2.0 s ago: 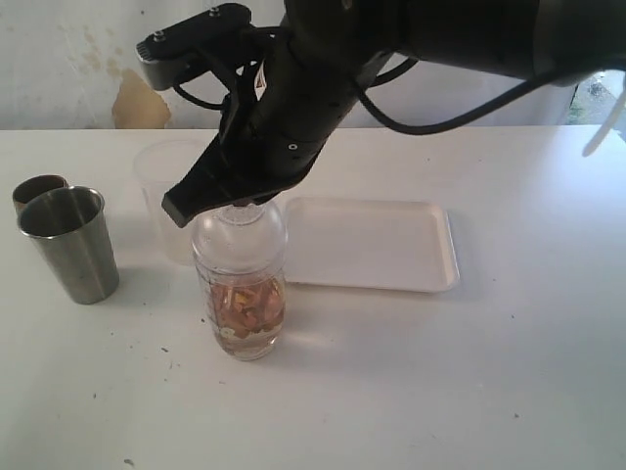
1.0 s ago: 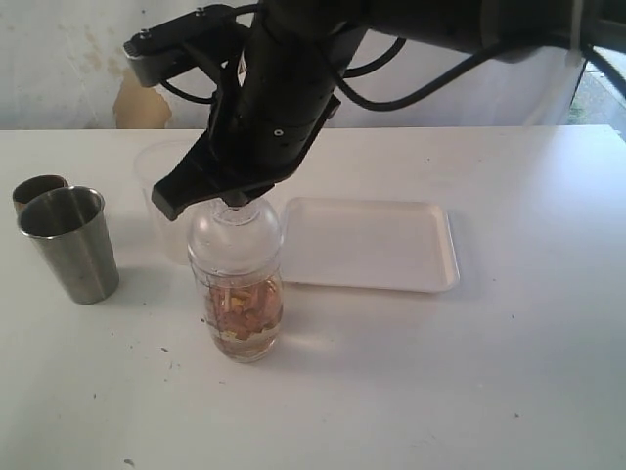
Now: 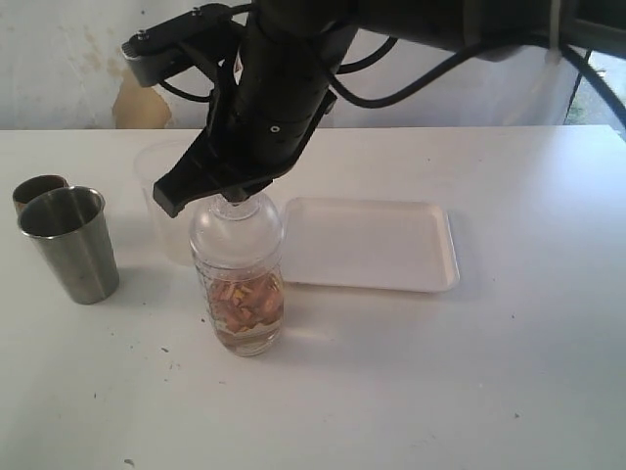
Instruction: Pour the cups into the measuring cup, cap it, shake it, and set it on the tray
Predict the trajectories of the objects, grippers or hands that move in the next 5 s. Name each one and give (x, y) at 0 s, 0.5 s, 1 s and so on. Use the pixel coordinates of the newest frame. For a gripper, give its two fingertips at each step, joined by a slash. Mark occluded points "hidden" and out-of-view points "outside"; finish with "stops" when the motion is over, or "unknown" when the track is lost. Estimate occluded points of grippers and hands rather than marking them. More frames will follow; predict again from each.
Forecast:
robot's right gripper: (243, 218)/(243, 218) (240, 198)/(240, 198) (224, 152)/(224, 152) (195, 168)/(253, 129) (196, 181)/(240, 146) (192, 150)/(192, 150) (223, 168)/(223, 168) (231, 179)/(231, 179) (200, 85)/(200, 85) (226, 159)/(257, 136) (189, 210)/(252, 171)

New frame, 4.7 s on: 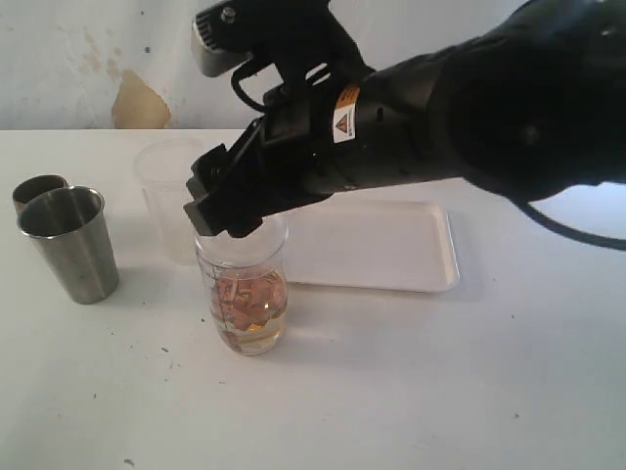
robot's right gripper: (200, 189)/(273, 142) (191, 208)/(240, 177) (202, 215)/(239, 187) (230, 214)/(266, 189) (230, 218)/(264, 191) (232, 220)/(265, 191) (247, 266)/(295, 218) (261, 225)/(306, 183) (242, 120)/(242, 120) (238, 174)/(238, 174) (232, 138)/(269, 116)

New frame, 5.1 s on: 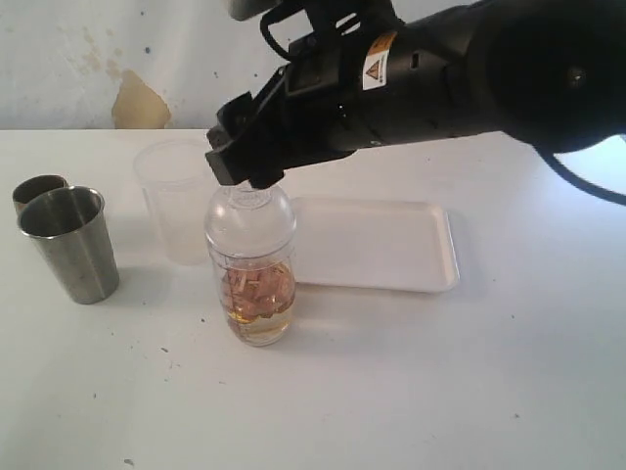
clear measuring shaker with domed lid: (252, 255) (252, 255) (251, 255) (251, 255) (251, 255) (251, 254) (249, 254) (244, 222) (254, 184) (238, 200) (204, 240)
robot's right gripper: (219, 147)/(291, 104) (208, 276)/(298, 198) (215, 288)/(299, 237) (209, 291)/(290, 245) (202, 297)/(280, 252) (202, 286)/(279, 244) (210, 280)/(276, 245) (201, 250)/(270, 211) (213, 214)/(284, 179) (210, 229)/(279, 184) (166, 290)/(230, 243)

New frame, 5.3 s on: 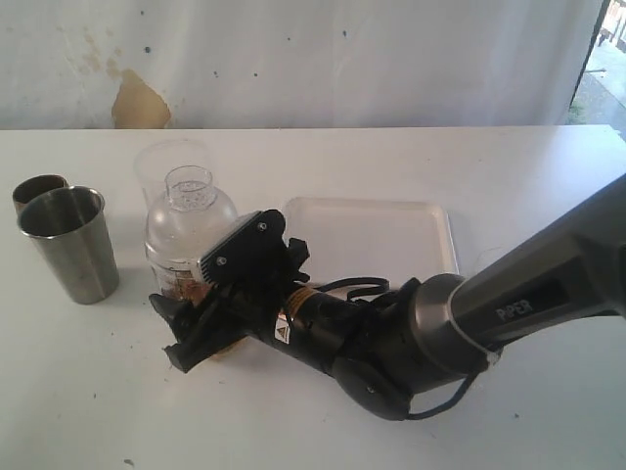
clear measuring shaker with domed lid: (199, 259) (200, 266) (200, 266) (203, 274) (212, 278) (228, 278) stops
robot's right gripper: (158, 299)/(221, 250) (160, 305)/(223, 255) (163, 321)/(234, 257) (183, 319)/(244, 264) (198, 325)/(256, 264) (194, 312)/(265, 254) (191, 309)/(265, 248) (192, 313)/(269, 250) (184, 282)/(267, 219) (194, 240)/(273, 194) (205, 128)/(205, 128)

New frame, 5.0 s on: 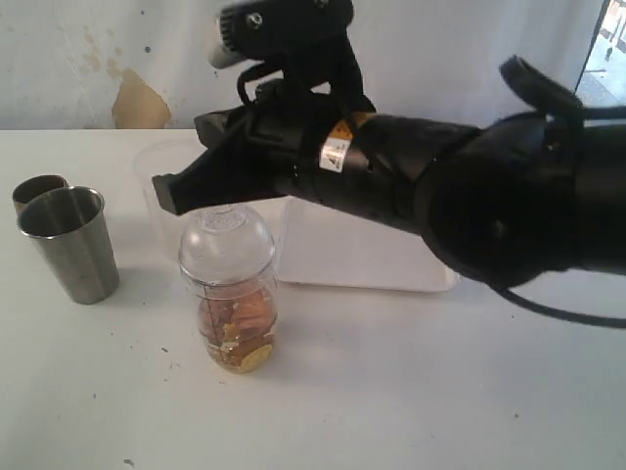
clear measuring shaker with domed lid: (230, 278) (229, 278) (231, 279) (224, 280) (225, 281) (225, 281) (224, 281) (223, 281) (221, 279) (213, 270) (216, 238)
robot's right gripper: (205, 128)/(205, 128) (200, 193)/(200, 193) (210, 202)/(211, 202) (179, 204)/(246, 168) (183, 199)/(259, 159) (172, 218)/(273, 163) (193, 303)/(280, 235) (200, 324)/(283, 266) (174, 315)/(253, 260) (171, 299)/(237, 256) (168, 270)/(238, 224)

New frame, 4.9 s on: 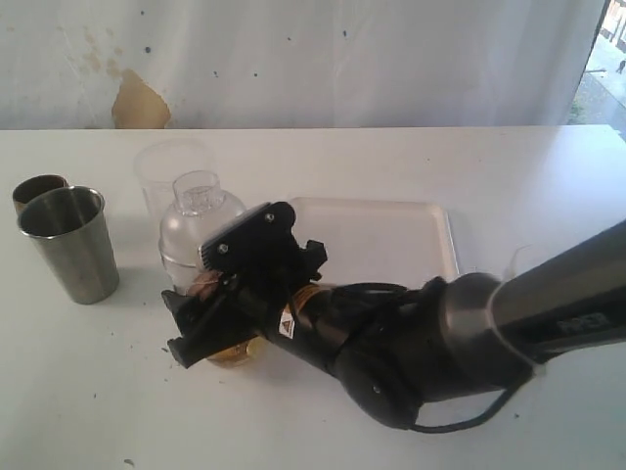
clear measuring shaker with domed lid: (212, 267) (230, 140) (254, 99) (289, 76) (289, 91) (289, 106) (276, 91) (264, 77) (252, 65) (262, 71) (276, 70)
robot's right gripper: (170, 295)/(237, 249) (192, 177)/(271, 141) (231, 134)/(310, 104) (258, 109)/(334, 79) (287, 141)/(337, 94) (288, 141)/(307, 75) (287, 116)/(291, 48) (274, 109)/(270, 43) (260, 89)/(243, 24) (278, 99)/(266, 34) (282, 94)/(265, 31)

